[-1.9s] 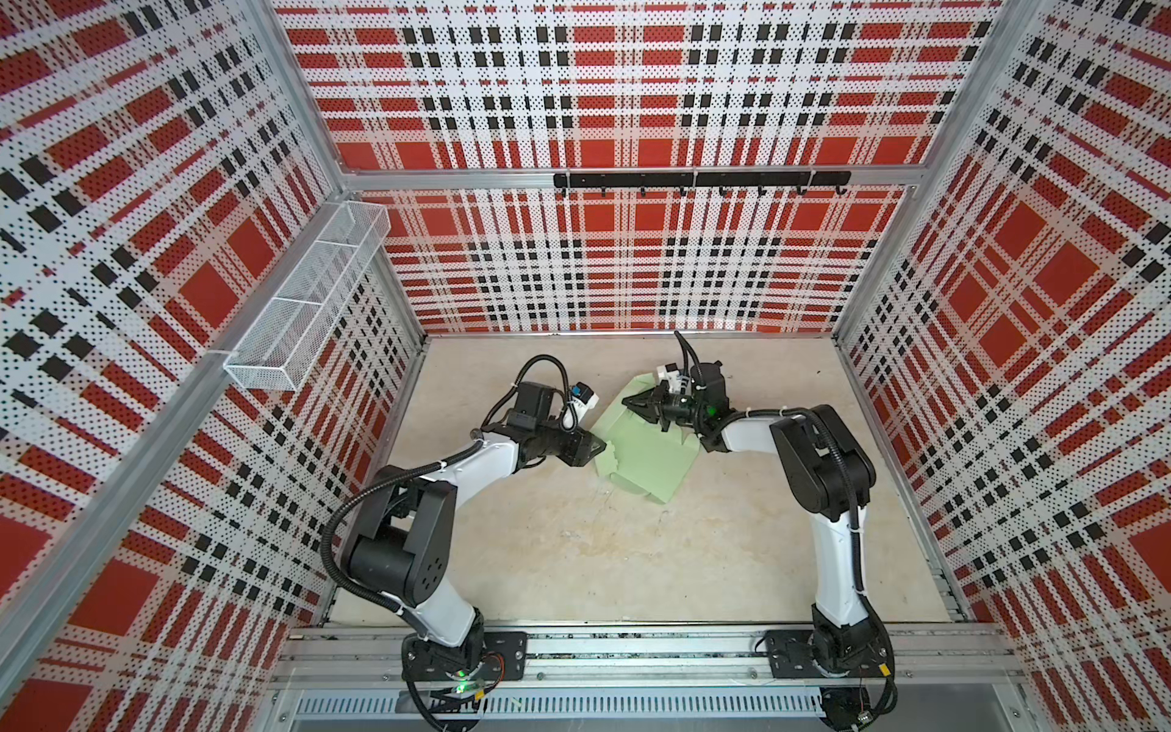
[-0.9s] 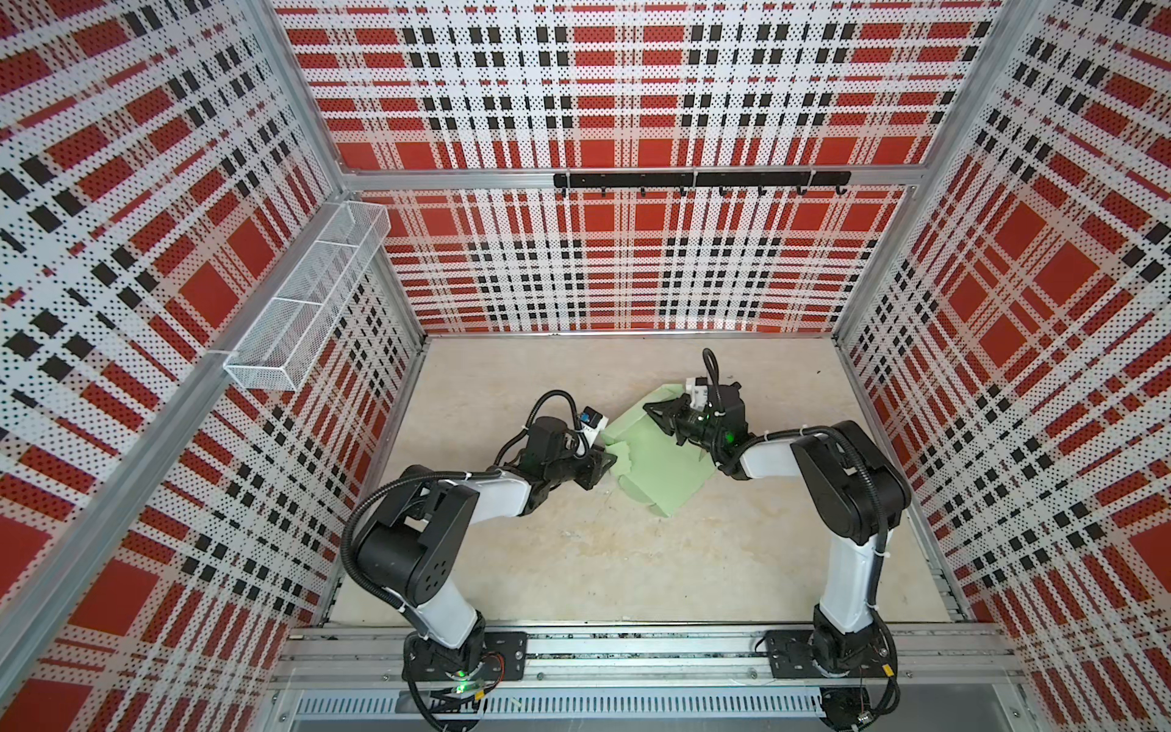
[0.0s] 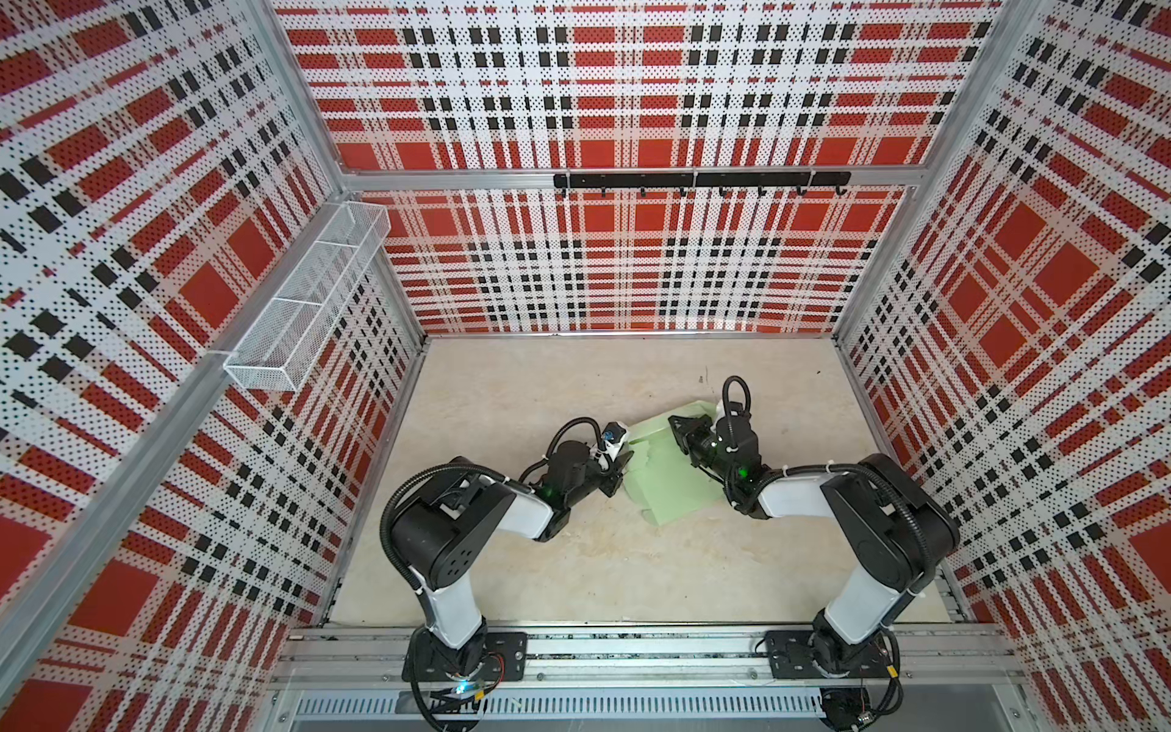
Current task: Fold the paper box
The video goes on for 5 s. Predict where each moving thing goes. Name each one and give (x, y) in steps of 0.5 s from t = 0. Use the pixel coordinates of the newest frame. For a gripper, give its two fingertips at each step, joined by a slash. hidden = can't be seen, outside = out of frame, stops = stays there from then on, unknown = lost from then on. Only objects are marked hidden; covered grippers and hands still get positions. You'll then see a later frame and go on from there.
light green paper box: (673, 465) (665, 471) (659, 475) (655, 479) (652, 485) (651, 492) (659, 497) (667, 503) stops
robot's left gripper: (624, 446)/(633, 453) (627, 444)/(633, 449) (621, 438)/(631, 444) (621, 435)/(630, 440) (624, 435)/(626, 436) (634, 439)/(635, 440) (641, 443)/(643, 445) (655, 451)/(656, 453) (657, 452)/(659, 454) (653, 458)/(660, 467) (656, 455)/(664, 463)
robot's right gripper: (669, 419)/(669, 419) (674, 430)/(674, 430) (669, 436)/(669, 436) (671, 440)/(671, 440) (664, 444)/(666, 452) (675, 466)/(685, 484) (691, 456)/(708, 466) (662, 439)/(682, 443) (657, 448)/(673, 450) stops

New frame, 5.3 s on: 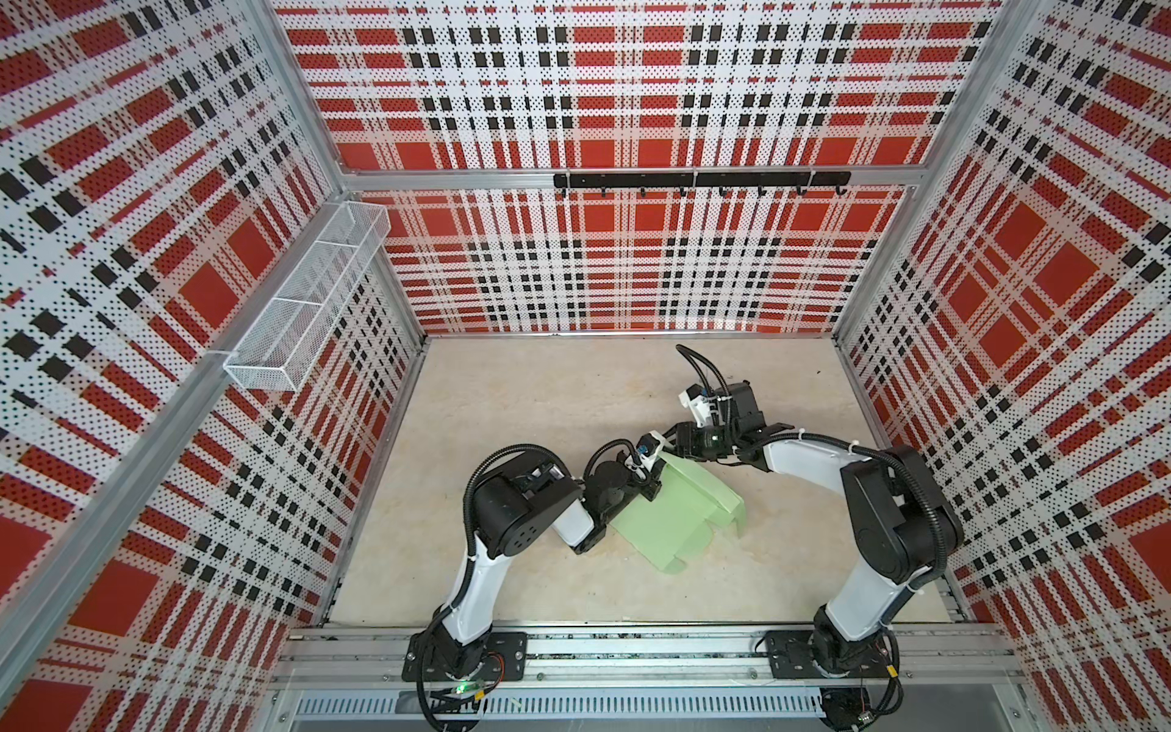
robot's left gripper: (661, 445)/(670, 453) (664, 448)/(665, 449) (660, 452)/(667, 458) (659, 458)/(665, 462) (662, 458)/(663, 459) (662, 454)/(670, 461) (665, 459)/(667, 460) (662, 459)/(666, 462) (665, 457)/(667, 459) (666, 457)/(668, 458) (648, 390)/(649, 391)
robot's right gripper: (656, 445)/(667, 447) (657, 445)/(667, 448) (657, 445)/(667, 448) (657, 445)/(667, 448) (658, 444)/(668, 447) (660, 443)/(670, 446) (660, 443)/(670, 446) (660, 444)/(670, 447) (660, 445)/(670, 449) (667, 446)/(684, 452) (720, 404)/(749, 412)

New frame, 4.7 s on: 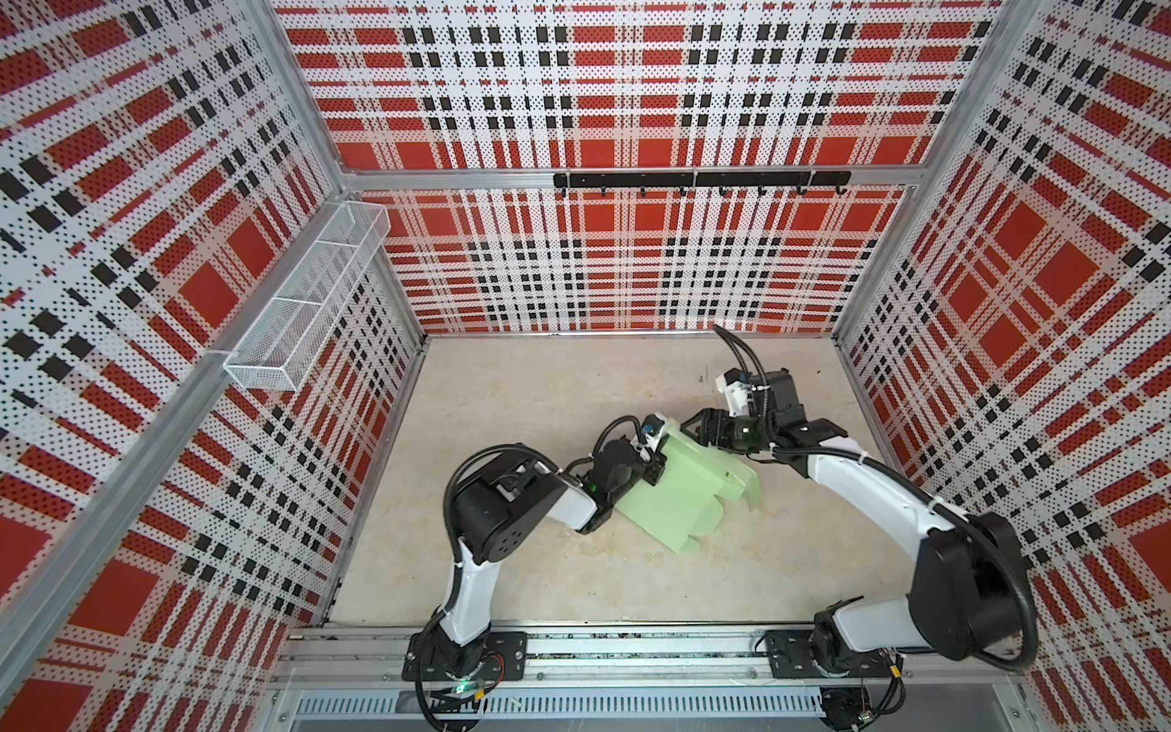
light green paper box: (688, 489) (653, 486) (618, 483) (601, 485) (612, 490) (617, 489) (617, 489) (621, 490) stops
robot's left gripper: (664, 437)/(665, 438) (624, 379)/(625, 380) (586, 432)/(587, 433) (603, 446)/(603, 448) (621, 448)/(620, 450) (640, 445)/(633, 461) (645, 436)/(638, 454) (648, 452)/(644, 461) (650, 455)/(648, 461) stops
robot's right gripper: (681, 430)/(702, 436) (725, 405)/(759, 413) (731, 431)/(768, 439) (726, 446)/(761, 454) (725, 454)/(759, 462) (726, 454)/(761, 462) (724, 456)/(755, 463) stops

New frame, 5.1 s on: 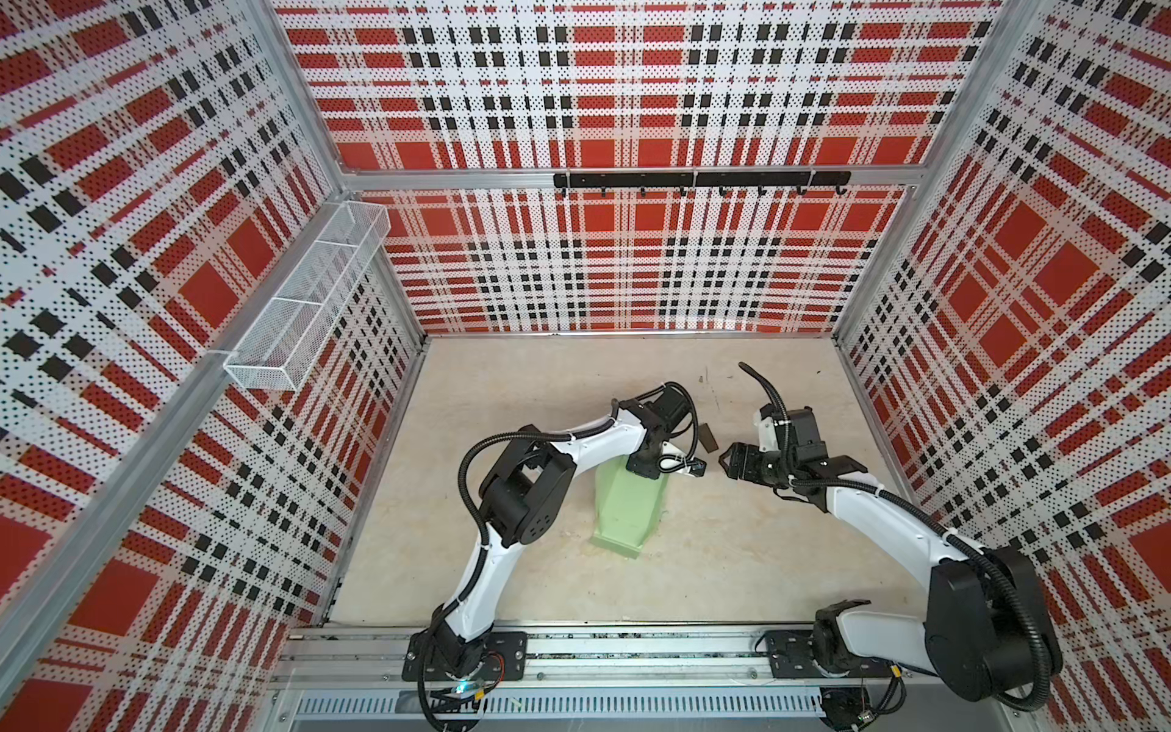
light green paper box: (629, 494) (631, 496) (635, 497) (638, 498) (647, 502) stops
robot's left gripper: (653, 464)/(653, 466) (655, 464)/(654, 466) (659, 465)/(658, 469) (660, 468)/(660, 469) (671, 466)/(668, 474) (672, 471)/(671, 474) (680, 474)/(679, 483) (682, 471)/(679, 490) (686, 472)/(681, 494) (702, 442)/(701, 470) (662, 431)/(668, 462)
robot's right gripper: (721, 460)/(750, 466) (720, 460)/(750, 467) (720, 460)/(750, 466) (721, 459)/(750, 466) (721, 459)/(750, 466) (722, 459)/(752, 465) (725, 460)/(754, 467) (725, 460)/(755, 467) (726, 458)/(756, 466) (727, 455)/(757, 460) (714, 438)/(742, 442)

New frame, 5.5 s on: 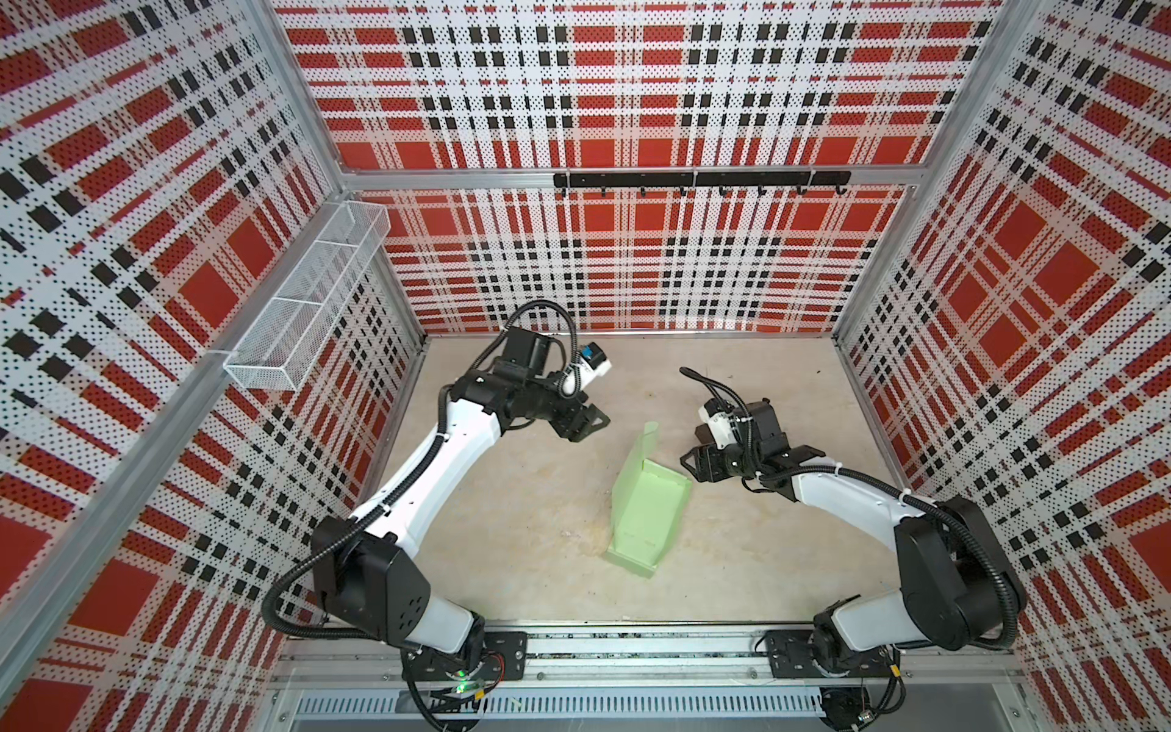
light green paper box: (648, 509) (648, 509) (648, 509) (653, 504) (632, 493) (633, 476) (656, 433) (663, 426) stops
robot's left gripper: (590, 401)/(609, 423) (552, 392)/(576, 404) (539, 385)/(565, 395) (538, 384)/(564, 395) (537, 385)/(563, 395) (536, 386)/(562, 396) (560, 392)/(579, 400) (589, 393)/(597, 397) (608, 393)/(608, 393) (620, 410)/(620, 410) (621, 411)/(621, 411)
robot's right gripper: (681, 460)/(703, 454) (659, 477)/(676, 463) (652, 477)/(665, 463) (647, 471)/(658, 458) (648, 473)/(655, 464) (653, 459)/(654, 458) (677, 415)/(677, 415) (692, 402)/(692, 402) (707, 403)/(707, 402) stops

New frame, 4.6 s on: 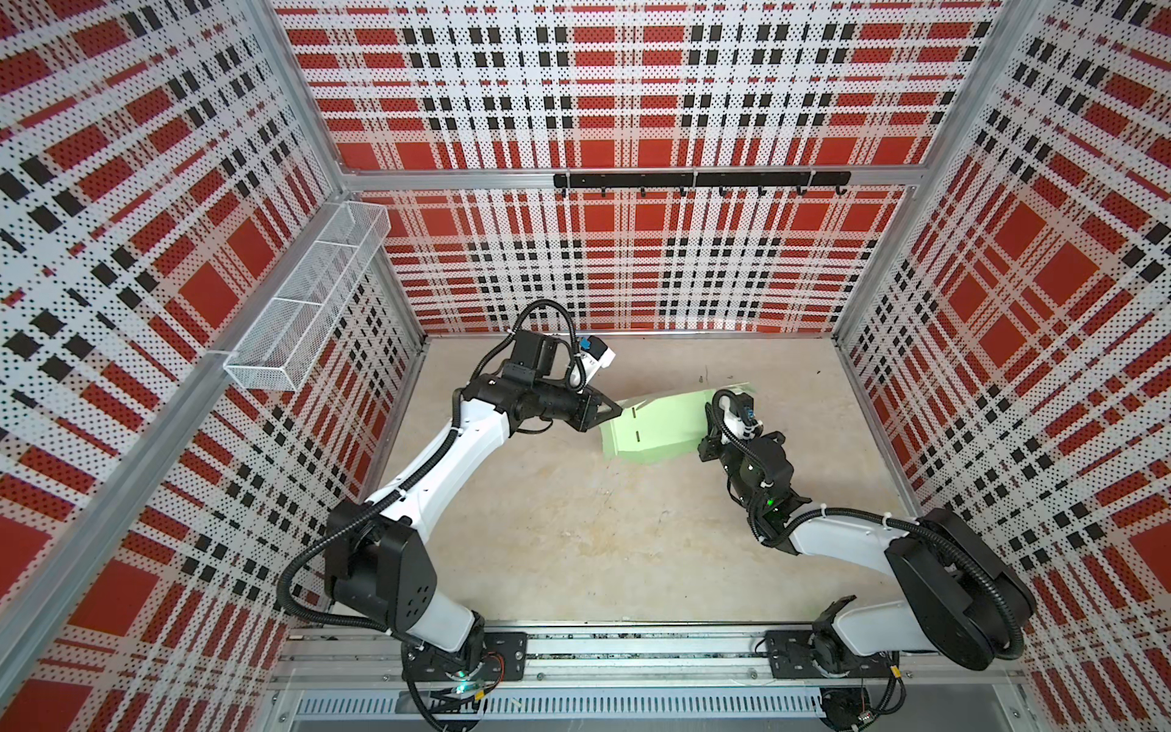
light green paper box: (668, 425) (664, 422) (661, 419) (661, 415) (666, 409) (674, 403) (685, 397) (696, 390) stops
robot's left gripper: (620, 412)/(620, 412) (623, 412)/(623, 412) (629, 409)/(629, 409) (630, 404)/(630, 404) (631, 400)/(631, 400) (641, 424)/(644, 425) (641, 425)/(643, 426) (643, 421)/(645, 421) stops
robot's right gripper: (707, 405)/(707, 405) (701, 403)/(702, 403) (700, 398)/(700, 398) (691, 402)/(692, 402) (691, 401)/(691, 401) (738, 392)/(739, 392) (747, 393)/(747, 393) (739, 392)/(740, 393) (733, 393)/(734, 393) (727, 395)/(727, 395) (737, 394)/(738, 394)

